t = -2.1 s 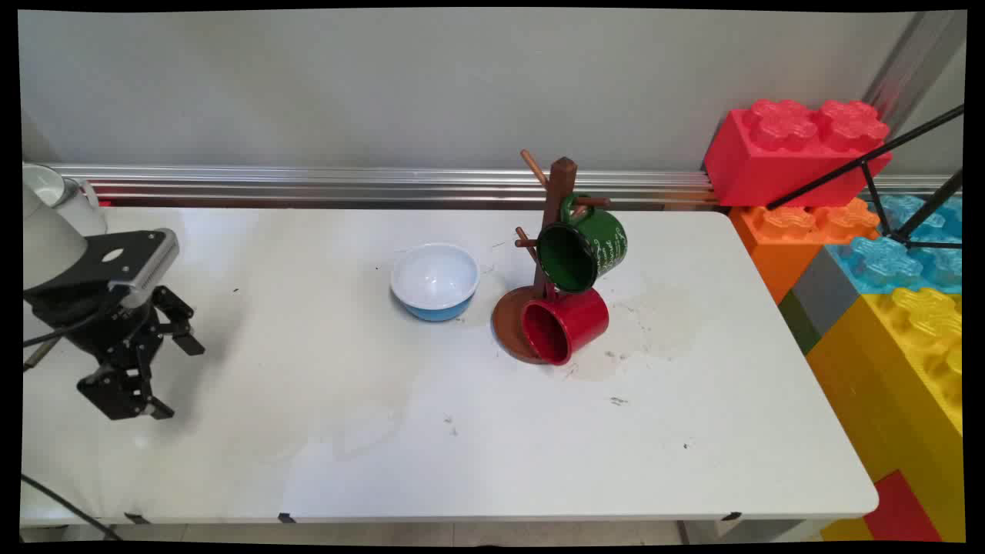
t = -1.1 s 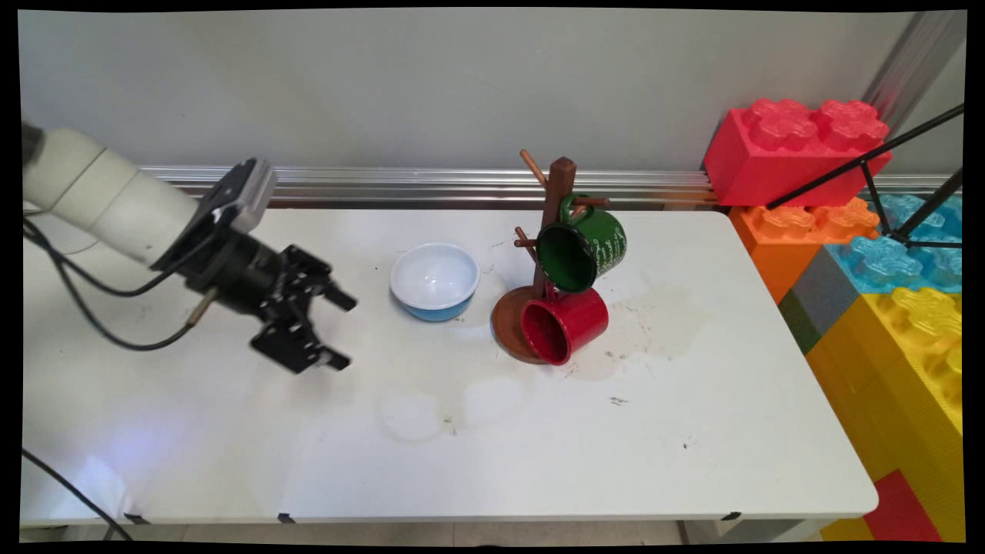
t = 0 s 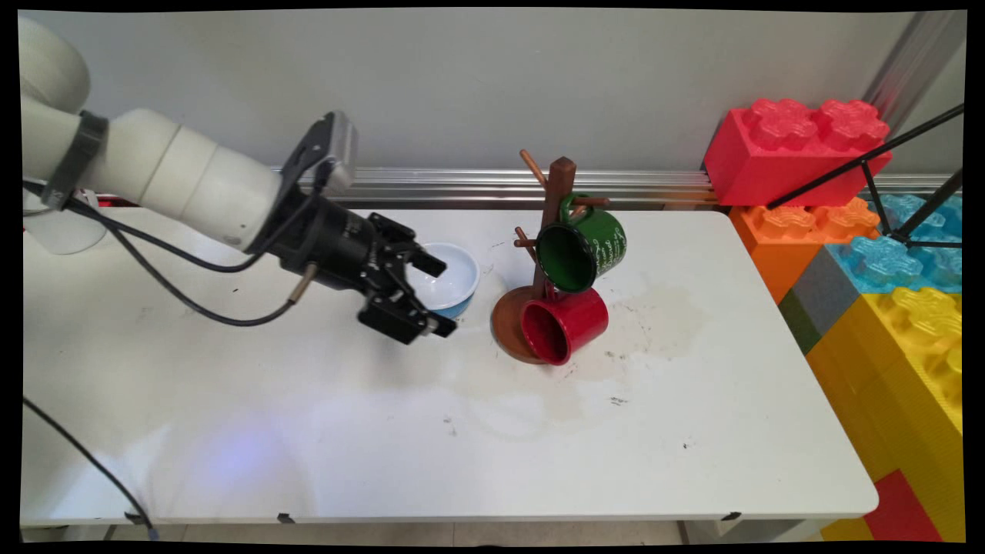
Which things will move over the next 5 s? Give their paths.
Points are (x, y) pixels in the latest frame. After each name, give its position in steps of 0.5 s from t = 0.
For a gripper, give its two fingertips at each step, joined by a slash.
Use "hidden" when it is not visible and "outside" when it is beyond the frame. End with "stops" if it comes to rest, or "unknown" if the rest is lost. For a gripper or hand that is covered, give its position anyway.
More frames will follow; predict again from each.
black robot gripper: (453, 329)/(442, 269) (510, 326)/(489, 267) (574, 317)/(540, 263) (598, 309)/(560, 259) (622, 300)/(580, 254) (626, 294)/(582, 252) (633, 285)/(582, 249) (636, 279)/(580, 247) (634, 274)/(580, 247) (619, 265)/(593, 252) (606, 262)/(599, 257)

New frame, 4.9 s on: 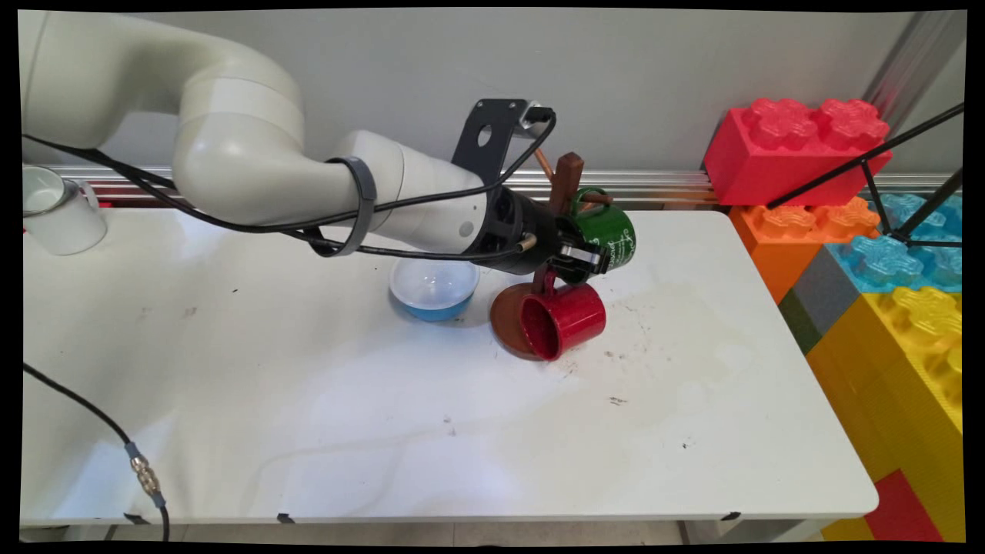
green mug: (591, 240) (585, 243) (592, 245) (613, 252) (628, 274) (618, 291) (607, 309) (570, 321) (514, 330) (458, 339) (438, 342)
black robot gripper: (606, 262)/(600, 257) (601, 265)/(594, 260) (607, 265)/(601, 261) (629, 267)/(623, 262) (646, 281)/(640, 276) (635, 303)/(629, 297) (623, 325)/(618, 318) (578, 343)/(575, 335) (511, 358)/(510, 349) (443, 373)/(445, 364) (425, 376)/(427, 367)

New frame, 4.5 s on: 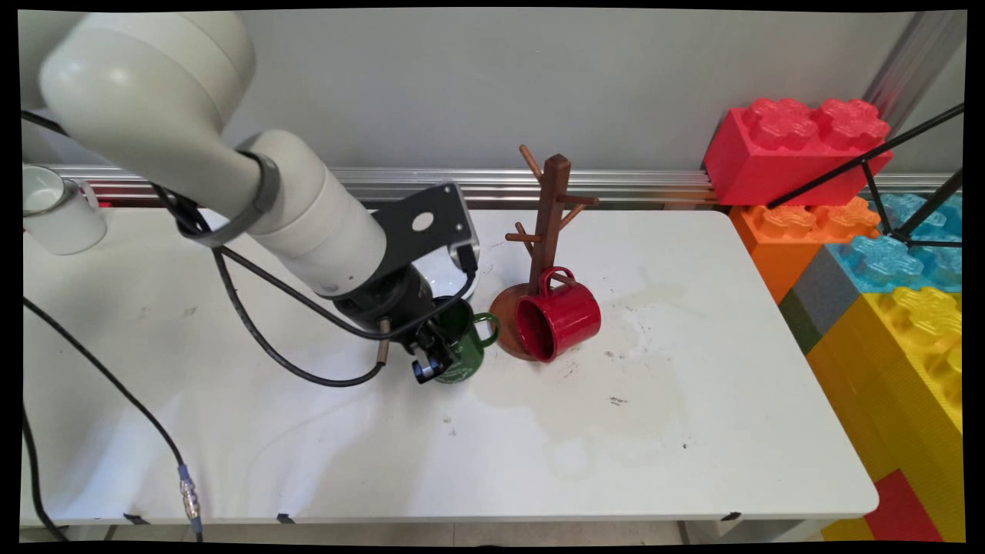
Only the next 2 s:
green mug: (454, 340) (437, 342) (420, 343) (406, 345) (406, 346)
black robot gripper: (439, 374)/(440, 365) (424, 376)/(426, 367) (410, 378)/(412, 369) (399, 382)/(401, 369) (399, 393)/(403, 360)

